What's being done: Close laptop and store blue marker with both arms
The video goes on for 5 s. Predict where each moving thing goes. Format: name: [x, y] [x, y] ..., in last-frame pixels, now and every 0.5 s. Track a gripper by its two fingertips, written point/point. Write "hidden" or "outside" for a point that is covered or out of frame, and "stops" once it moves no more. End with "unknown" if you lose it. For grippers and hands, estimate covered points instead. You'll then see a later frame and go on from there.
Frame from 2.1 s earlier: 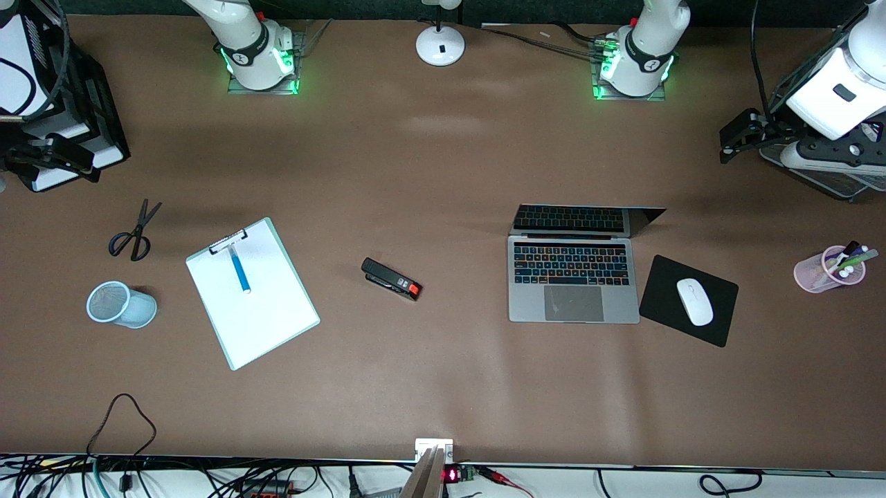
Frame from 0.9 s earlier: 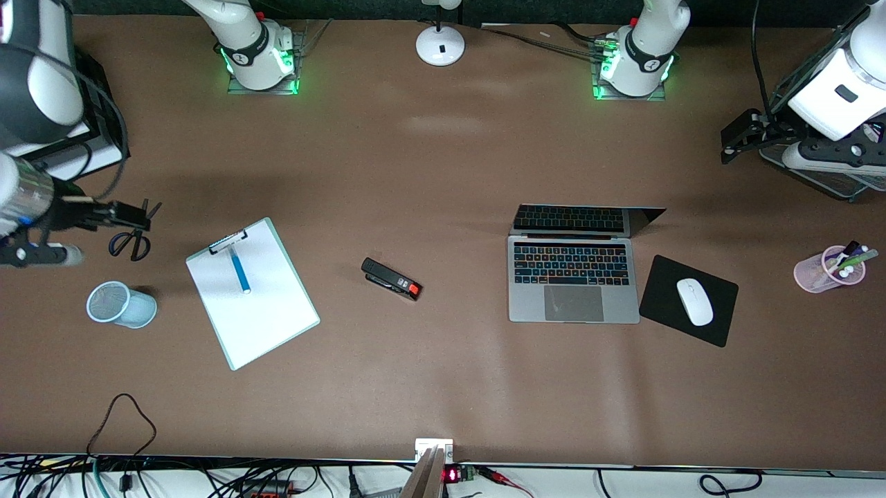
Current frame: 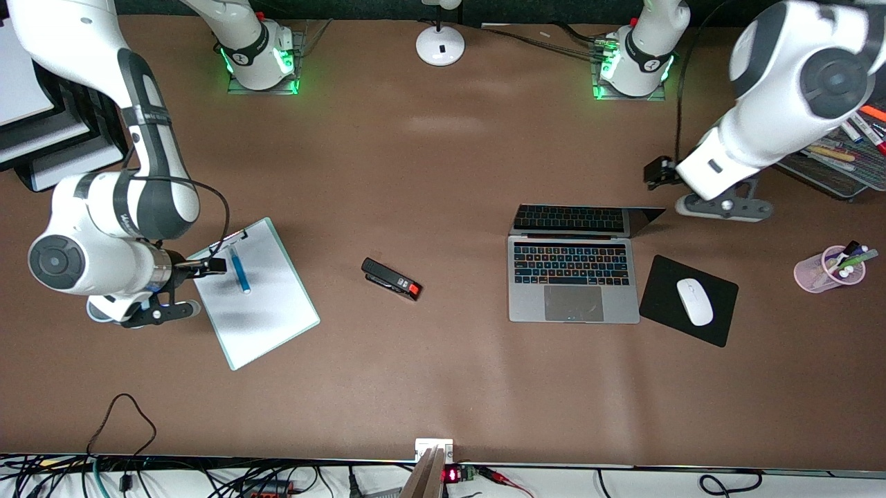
blue marker: [239, 268] [239, 268] [239, 268] [239, 268] [239, 268] [239, 268] [239, 268] [239, 268] [239, 268] [230, 278] [182, 281]
robot's left gripper: [651, 185]/[699, 189] [613, 188]/[657, 189] [597, 187]/[639, 187] [590, 206]/[630, 207] [590, 214]/[630, 215] [584, 228]/[623, 229] [575, 248]/[614, 249] [566, 266]/[602, 267] [563, 276]/[598, 276] [565, 285]/[598, 283] [562, 290]/[594, 288]
robot's right gripper: [178, 277]/[220, 270] [195, 286]/[233, 274] [205, 288]/[243, 275] [215, 289]/[251, 277] [221, 289]/[256, 277] [224, 289]/[257, 277] [229, 291]/[257, 280] [236, 290]/[253, 283] [241, 288]/[248, 286] [232, 303]/[239, 300] [185, 314]/[194, 310]

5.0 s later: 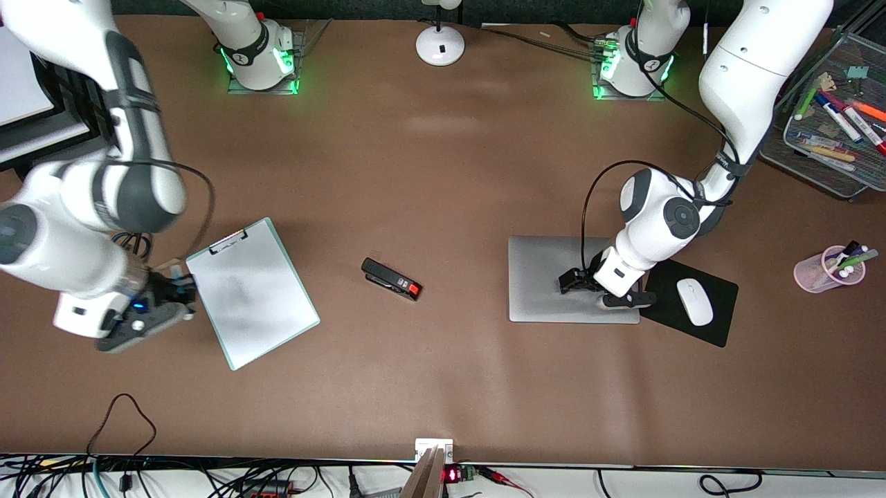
blue marker: [179, 281] [137, 296] [104, 295] [86, 277] [108, 275] [108, 280] [107, 285] [107, 290] [110, 292] [114, 293] [117, 297]
robot's left gripper: [562, 290]/[594, 288] [569, 291]/[603, 289] [588, 281]/[627, 280] [643, 262]/[687, 258] [687, 230]/[739, 225] [736, 214]/[793, 211] [744, 186]/[804, 183] [747, 157]/[810, 154] [746, 157]/[809, 154] [739, 156]/[801, 156] [738, 147]/[799, 148]
robot's right gripper: [182, 314]/[190, 310] [135, 317]/[142, 310] [101, 317]/[107, 308] [93, 283]/[97, 275] [111, 272]/[113, 263] [108, 279]/[109, 271] [104, 285]/[106, 277] [111, 289]/[113, 282] [112, 288]/[113, 281] [119, 289]/[121, 282] [124, 295]/[125, 288]

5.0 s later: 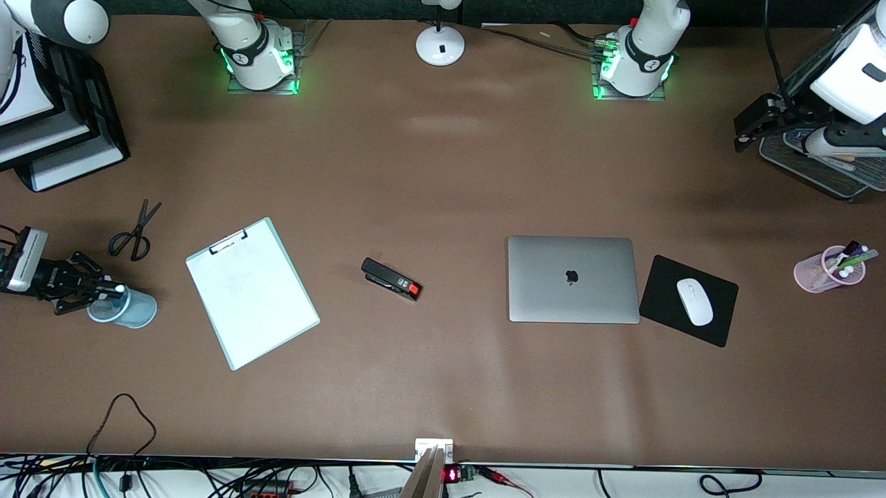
robot's right gripper: [123, 295]/[125, 288] [125, 297]/[126, 290] [115, 305]/[123, 274] [81, 297]/[93, 252] [85, 290]/[101, 243] [115, 286]/[139, 242] [126, 254]/[163, 224] [121, 210]/[164, 200] [87, 182]/[141, 182] [19, 179]/[75, 185] [26, 170]/[81, 175]

